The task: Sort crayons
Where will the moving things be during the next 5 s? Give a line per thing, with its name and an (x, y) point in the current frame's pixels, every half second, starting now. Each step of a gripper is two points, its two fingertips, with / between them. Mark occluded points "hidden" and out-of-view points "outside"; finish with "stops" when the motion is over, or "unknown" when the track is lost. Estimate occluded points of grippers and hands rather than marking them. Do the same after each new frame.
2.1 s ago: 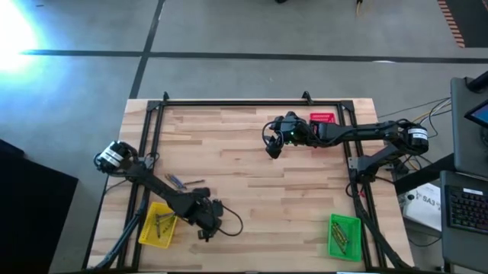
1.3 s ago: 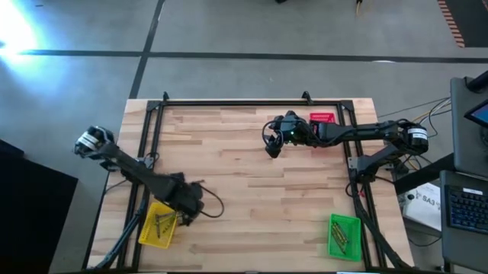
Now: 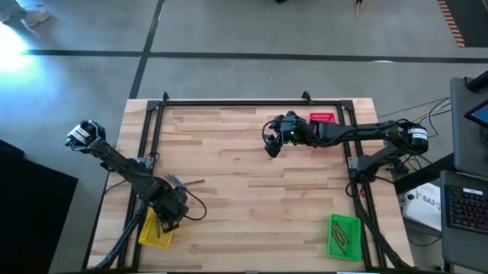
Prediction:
brown crayon: (194, 182) (194, 182) (194, 182) (194, 182) hidden hidden hidden hidden hidden (228, 163) (233, 164)
robot's left gripper: (167, 213)/(168, 217) (167, 208)/(170, 217) (181, 199)/(183, 208) (195, 179)/(197, 187) (201, 172)/(203, 180) (193, 176)/(195, 184) (194, 182)/(195, 184) (199, 181)/(199, 181) (214, 177)/(214, 177) (228, 165)/(228, 165) (230, 160)/(230, 160)
robot's right gripper: (263, 135)/(269, 128) (263, 135)/(269, 128) (257, 146)/(260, 138) (266, 159)/(269, 150) (273, 149)/(277, 141) (271, 147)/(275, 140) (269, 150)/(274, 142) (261, 155)/(266, 147) (247, 166)/(249, 158) (241, 163)/(243, 154) (239, 163)/(240, 154)

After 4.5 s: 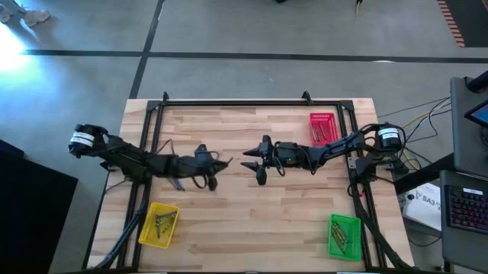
brown crayon: (228, 163) (233, 164) (238, 166) hidden hidden hidden hidden hidden hidden hidden hidden
robot's left gripper: (228, 165)/(228, 165) (230, 160)/(230, 160) (245, 171)/(245, 171) (245, 168)/(245, 170) (237, 158)/(240, 165) (228, 156)/(231, 164) (200, 163)/(205, 169) (182, 179)/(187, 185) (166, 185)/(170, 192) (164, 187)/(168, 194) (182, 174)/(185, 180)
robot's right gripper: (241, 163)/(243, 154) (239, 163)/(240, 154) (236, 167)/(237, 161) (236, 164)/(236, 164) (261, 135)/(261, 135) (311, 112)/(311, 112) (308, 115)/(317, 111) (292, 118)/(300, 114) stops

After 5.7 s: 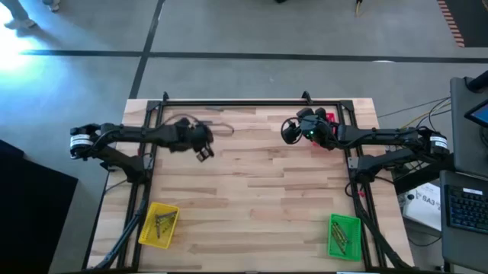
purple crayon: (206, 123) hidden hidden hidden hidden hidden hidden (223, 132) (232, 151) (242, 170) (250, 185)
olive green crayon: hidden hidden hidden hidden hidden hidden hidden hidden (246, 138) (248, 146) (250, 152)
robot's left gripper: (198, 135)/(201, 140) (212, 117)/(215, 122) (213, 119)/(215, 122) (207, 111)/(209, 116) (204, 106)/(207, 114) (203, 108)/(205, 114) (205, 120)/(205, 120) (216, 128)/(216, 128) (243, 138)/(243, 138) (252, 143)/(252, 143) (252, 151)/(252, 151)
robot's right gripper: (288, 120)/(296, 114) (288, 120)/(296, 114) (287, 121)/(295, 115) (292, 126)/(300, 121) (292, 126)/(300, 120) (291, 126)/(300, 120) (291, 126)/(299, 121) (285, 130)/(292, 124) (274, 150)/(277, 143) (254, 172)/(256, 164) (244, 165)/(246, 157)

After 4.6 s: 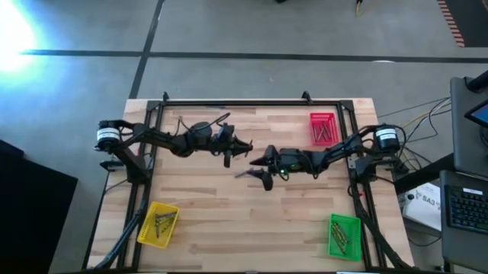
purple crayon: (244, 174) (251, 188) (257, 200) (260, 208) (262, 213) (264, 218) stops
olive green crayon: (249, 148) (250, 153) (251, 156) hidden hidden hidden hidden (333, 225) stops
robot's left gripper: (252, 146)/(252, 146) (253, 153)/(253, 153) (253, 158)/(253, 159) (254, 158)/(252, 164) (255, 175)/(252, 183) (265, 182)/(262, 190) (273, 180)/(271, 188) (273, 174)/(272, 181) (271, 170)/(269, 178) (254, 157)/(253, 165) (238, 149)/(238, 158)
robot's right gripper: (248, 171)/(250, 164) (244, 164)/(246, 156) (245, 163)/(245, 163) (258, 169)/(258, 169) (308, 196)/(309, 196) (341, 233)/(342, 233) (337, 234)/(343, 230) (303, 182)/(309, 178) (270, 192)/(273, 186) (265, 204)/(266, 197) (265, 220)/(265, 214)

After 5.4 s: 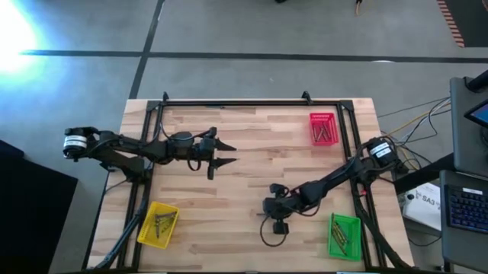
purple crayon: (267, 215) hidden hidden hidden (324, 133) (324, 133) hidden hidden hidden hidden hidden
robot's left gripper: (236, 150)/(236, 158) (236, 149)/(236, 157) (236, 145)/(237, 154) (235, 147)/(236, 156) (225, 139)/(228, 147) (209, 124)/(215, 130) (209, 106)/(220, 110) (207, 107)/(223, 111) (206, 105)/(222, 107) (212, 106)/(227, 111) (230, 115)/(241, 125)
robot's right gripper: (268, 212)/(268, 212) (278, 170)/(278, 170) (322, 127)/(322, 127) (310, 125)/(318, 121) (260, 126)/(265, 120) (242, 131)/(245, 126) (256, 138)/(259, 133) (274, 133)/(277, 128) stops

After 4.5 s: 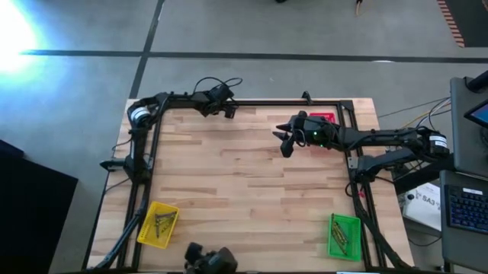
blue crayon: hidden hidden hidden (234, 131) (233, 136) hidden (243, 140) hidden hidden (157, 228) (154, 221)
robot's left gripper: (212, 106)/(227, 111) (230, 115)/(241, 125) (232, 109)/(237, 123) (229, 119)/(232, 132) (228, 128)/(230, 136) (228, 132)/(228, 133) (242, 133)/(242, 133) (217, 165)/(217, 165) (170, 210)/(170, 210) (147, 221)/(148, 223) (161, 197)/(167, 202)
robot's right gripper: (273, 132)/(276, 127) (273, 133)/(276, 128) (273, 132)/(276, 128) (273, 132)/(276, 128) (274, 132)/(276, 128) (274, 132)/(276, 129) (281, 135)/(283, 132) (292, 135)/(294, 132) (292, 134)/(293, 132) (292, 132)/(293, 129) (291, 131)/(293, 126)

